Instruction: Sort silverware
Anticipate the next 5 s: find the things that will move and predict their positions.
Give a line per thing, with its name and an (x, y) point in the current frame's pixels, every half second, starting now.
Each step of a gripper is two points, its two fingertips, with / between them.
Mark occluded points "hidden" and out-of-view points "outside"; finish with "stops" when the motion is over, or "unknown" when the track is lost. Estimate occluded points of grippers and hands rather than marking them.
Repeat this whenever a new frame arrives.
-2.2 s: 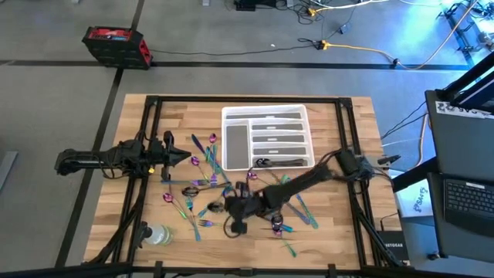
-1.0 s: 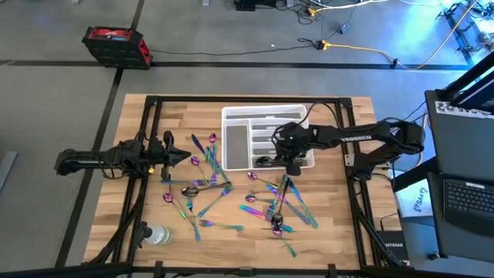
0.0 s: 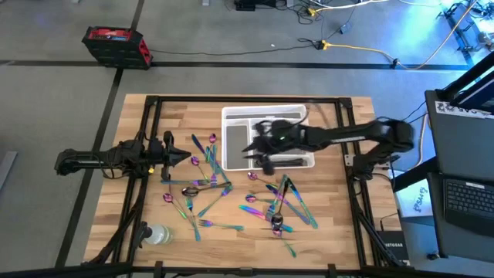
black spoon: (205, 188) (205, 188) (205, 188) (205, 188) (205, 188) (205, 188) (207, 187) (207, 187) (207, 185) (206, 179) (221, 172)
robot's right gripper: (245, 156)/(244, 152) (205, 185)/(205, 183) (201, 190)/(200, 186) (206, 190)/(205, 185) (202, 191)/(201, 186) (200, 191)/(199, 186) (199, 191)/(198, 186) (201, 191)/(200, 187) (204, 193)/(203, 190) (202, 187)/(202, 187) (209, 177)/(209, 177)

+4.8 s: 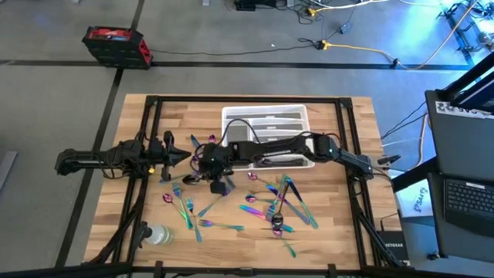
black spoon: (205, 176) (245, 166) (271, 161) (279, 162) stops
black spoon: (280, 207) (280, 207) (280, 207) (280, 207) (280, 207) (280, 207) (280, 207) (280, 207) (280, 207) (278, 207) (278, 197)
robot's right gripper: (202, 180)/(202, 180) (237, 168)/(237, 168) (271, 163)/(271, 163) (273, 163)/(273, 161) (266, 164)/(265, 160) (288, 209)/(285, 205) (283, 209)/(279, 206) (284, 209)/(279, 207) (282, 207)/(278, 205) (280, 209)/(278, 208) (274, 207)/(274, 207)

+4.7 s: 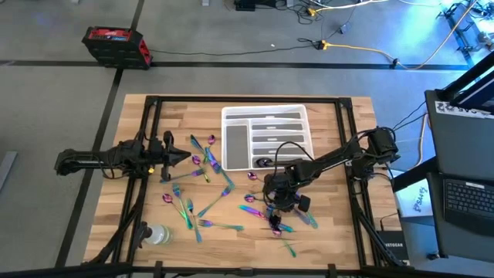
black spoon: (278, 207) (278, 191) (278, 174) (279, 161) stops
robot's right gripper: (279, 208)/(279, 208) (267, 193)/(267, 193) (267, 162)/(267, 162) (274, 164)/(274, 164) (280, 159)/(280, 157) (280, 150)/(280, 148) (271, 159)/(271, 159) (266, 163)/(266, 163) (261, 160)/(261, 160) (257, 159)/(257, 159) (255, 157)/(255, 157)

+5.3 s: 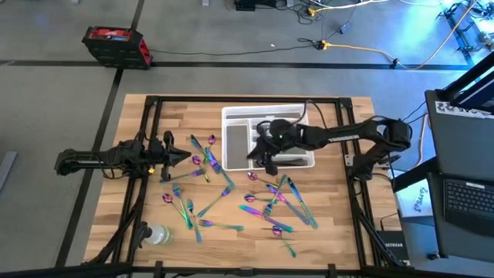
robot's left gripper: (191, 154)/(191, 154) (191, 154)/(191, 154) (191, 154)/(191, 154) (191, 154)/(191, 154) (191, 154)/(191, 154) (191, 154)/(191, 154) (191, 154)/(191, 154) (192, 150)/(192, 150) (204, 155)/(204, 155) (211, 158)/(210, 159) (211, 148)/(208, 159)
robot's right gripper: (245, 161)/(245, 161) (222, 154)/(222, 154) (221, 151)/(221, 151) (222, 147)/(222, 147) (222, 143)/(222, 142) (226, 142)/(226, 142) (228, 154)/(228, 154) (231, 152)/(231, 152) (240, 148)/(240, 148) (261, 145)/(261, 145) (282, 147)/(282, 147)

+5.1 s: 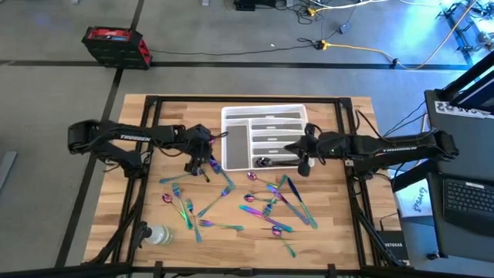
iridescent fork: (212, 161) (213, 160) (213, 158) (213, 155) (208, 148) (240, 121) (248, 109) (255, 97) (257, 98) (258, 99) (263, 107)
robot's left gripper: (212, 150)/(208, 161) (212, 152)/(208, 162) (209, 156)/(207, 160) (206, 156)/(206, 156) (198, 152)/(198, 152) (237, 123)/(237, 123) (251, 91)/(251, 91) (255, 91)/(255, 91) (256, 94)/(256, 94) stops
robot's right gripper: (284, 148)/(284, 148) (286, 149)/(286, 149) (286, 150)/(286, 150) (286, 150)/(286, 150) (286, 150)/(286, 150) (285, 141)/(285, 141) (274, 129)/(276, 127) (264, 128)/(269, 121) (258, 119)/(264, 112) (263, 112)/(264, 112) (269, 108)/(269, 108)

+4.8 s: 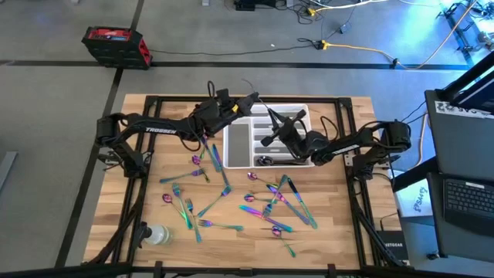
iridescent fork: (259, 100) (270, 119) (280, 138) (283, 146) (281, 148) stops
robot's left gripper: (257, 94)/(257, 94) (258, 95)/(260, 96) (260, 116)/(264, 122) (249, 119)/(252, 126) (246, 123)/(249, 131) stops
robot's right gripper: (268, 109)/(269, 109) (273, 106)/(273, 106) (286, 122)/(286, 122) (297, 146)/(297, 146) (291, 149)/(291, 149) (289, 149)/(289, 149) (289, 148)/(291, 147) (290, 148)/(295, 146) (295, 150)/(301, 148) (302, 135)/(309, 130) (293, 199)/(289, 189)

